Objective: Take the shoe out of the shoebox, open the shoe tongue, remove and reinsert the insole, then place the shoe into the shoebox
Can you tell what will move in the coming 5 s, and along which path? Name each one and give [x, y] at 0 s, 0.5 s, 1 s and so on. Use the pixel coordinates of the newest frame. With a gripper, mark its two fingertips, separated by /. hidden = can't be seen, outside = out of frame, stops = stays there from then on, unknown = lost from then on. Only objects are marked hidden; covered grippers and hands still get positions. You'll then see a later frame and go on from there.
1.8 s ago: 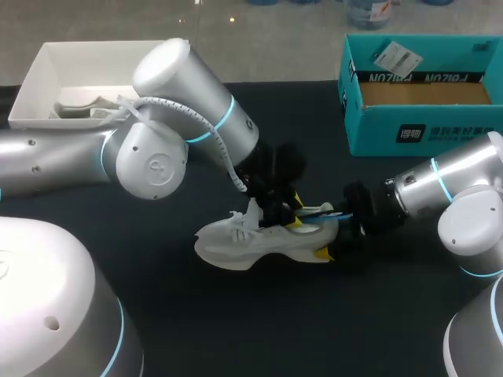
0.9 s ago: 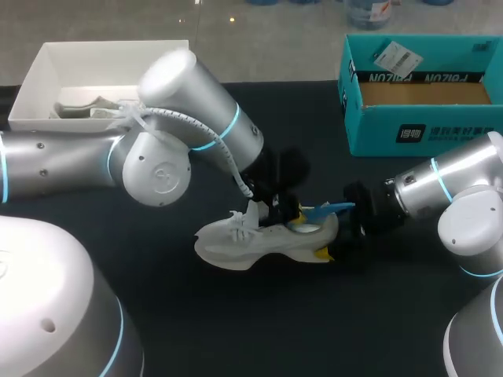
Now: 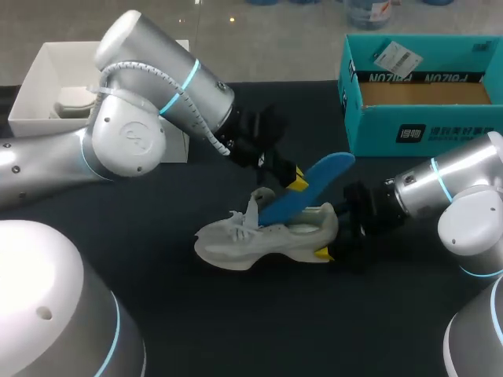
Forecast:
blue and black insole: [298, 196] [298, 195] [307, 182] [316, 170] [316, 159] [304, 151] [292, 142] [290, 136] [289, 130] [288, 126] [288, 126]
robot's left gripper: [304, 186]/[304, 187] [304, 185]/[304, 186] [304, 185]/[304, 186] [319, 170]/[319, 171] [316, 145]/[315, 146] [296, 123]/[296, 122] [286, 123]/[285, 123] [282, 113]/[281, 113] [273, 103]/[272, 103] stops

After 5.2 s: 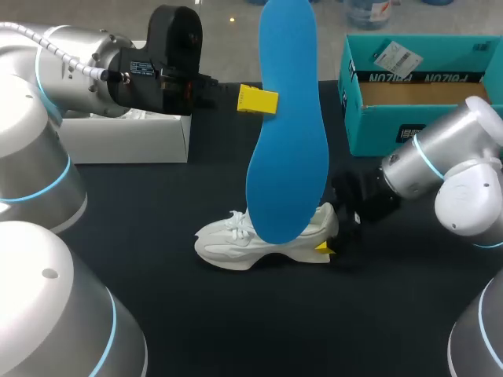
white sneaker: [267, 236] [267, 236] [267, 236] [267, 236] [267, 236] [267, 236] [268, 237] [268, 237] [266, 233] [258, 222] [264, 207]
robot's right gripper: [319, 252]/[318, 223] [321, 237]/[322, 210] [321, 235]/[324, 205] [322, 231]/[323, 200] [321, 229]/[322, 199] [318, 223]/[320, 192] [291, 215]/[290, 186] [286, 224]/[286, 212] [288, 218]/[288, 217] [280, 216]/[281, 215] [281, 211]/[283, 211]

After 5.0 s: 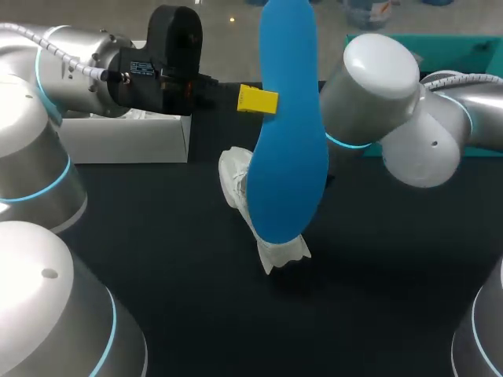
white sneaker: [264, 207] [259, 201] [266, 207] [275, 221] [281, 225] stops
robot's right gripper: [281, 211]/[283, 211] [272, 215]/[274, 214] [276, 221]/[278, 221] [286, 228]/[288, 228] [292, 230]/[296, 230] [282, 218]/[310, 223] [296, 210]/[324, 218] [312, 181]/[329, 199] [344, 144]/[343, 171] [343, 128]/[337, 156] [342, 117]/[333, 151]

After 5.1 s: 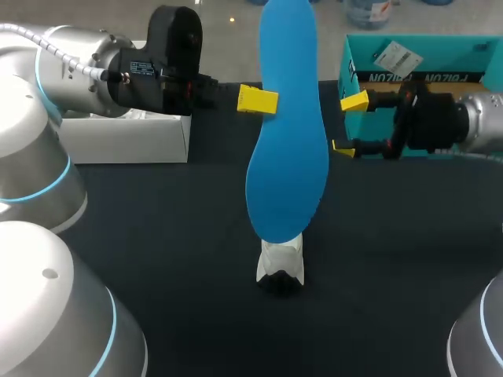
blue and black insole: [288, 126] [288, 126] [285, 122] [272, 104] [264, 102] [268, 108] [272, 114] [274, 125] [289, 138] [303, 152] [311, 144]
robot's left gripper: [277, 103]/[276, 103] [277, 103]/[276, 103] [277, 103]/[276, 103] [257, 99]/[256, 100] [253, 102]/[252, 104] [258, 109]/[257, 112] [262, 109]/[262, 111] [264, 132]/[264, 134] [277, 156]/[276, 157] [295, 158]/[295, 159] [307, 146]/[306, 148]
robot's right gripper: [341, 109]/[333, 144] [341, 103]/[336, 140] [341, 104]/[337, 141] [341, 104]/[337, 141] [341, 104]/[337, 141] [341, 104]/[337, 141] [341, 104]/[337, 141] [341, 104]/[337, 141] [341, 104]/[337, 141] [327, 104]/[325, 136] [318, 119]/[318, 127]

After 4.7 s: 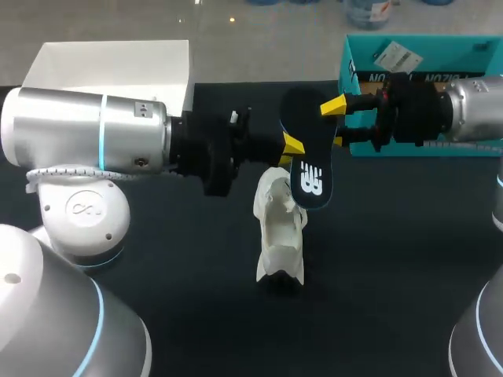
blue and black insole: [309, 146] [312, 142] [313, 149] [311, 150] [308, 151] [303, 154] [295, 157] [292, 157] [292, 156] [294, 155] [297, 153]
robot's left gripper: [302, 150]/[301, 151] [306, 148]/[305, 150] [303, 140]/[289, 162] [293, 126]/[258, 156] [291, 121]/[248, 146] [290, 120]/[245, 140] [305, 109]/[255, 128] [319, 103]/[269, 118] [324, 102]/[272, 115] [320, 109]/[268, 119] [324, 108]/[272, 116]
robot's right gripper: [321, 112]/[320, 134] [318, 123]/[318, 125] [318, 129]/[318, 131] [316, 132]/[316, 134] [315, 130]/[315, 132] [308, 134]/[308, 136] [299, 138]/[299, 140] [295, 138]/[295, 140] [295, 138]/[295, 140] [297, 136]/[298, 138] [300, 134]/[301, 135]

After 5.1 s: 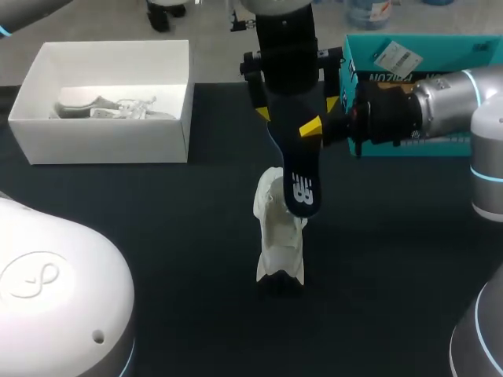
blue and black insole: [297, 153] [296, 152] [294, 152] [296, 149] [301, 149] [307, 147] [309, 144] [309, 142] [304, 139] [297, 137] [296, 134]
robot's left gripper: [324, 107]/[272, 116] [313, 110]/[262, 117] [312, 110]/[261, 117] [298, 95]/[250, 114] [277, 83]/[238, 115] [271, 83]/[240, 121] [268, 77]/[248, 118] [268, 84]/[255, 125] [278, 83]/[268, 123] [286, 92]/[282, 122] [291, 109]/[290, 123]
robot's right gripper: [300, 135]/[300, 137] [299, 134]/[299, 136] [298, 133]/[298, 135] [299, 129]/[299, 131] [304, 129]/[305, 131] [311, 129]/[311, 131] [315, 125]/[315, 127] [316, 122]/[316, 124] [313, 118]/[313, 120] [303, 117]/[303, 119] [300, 115]/[300, 117]

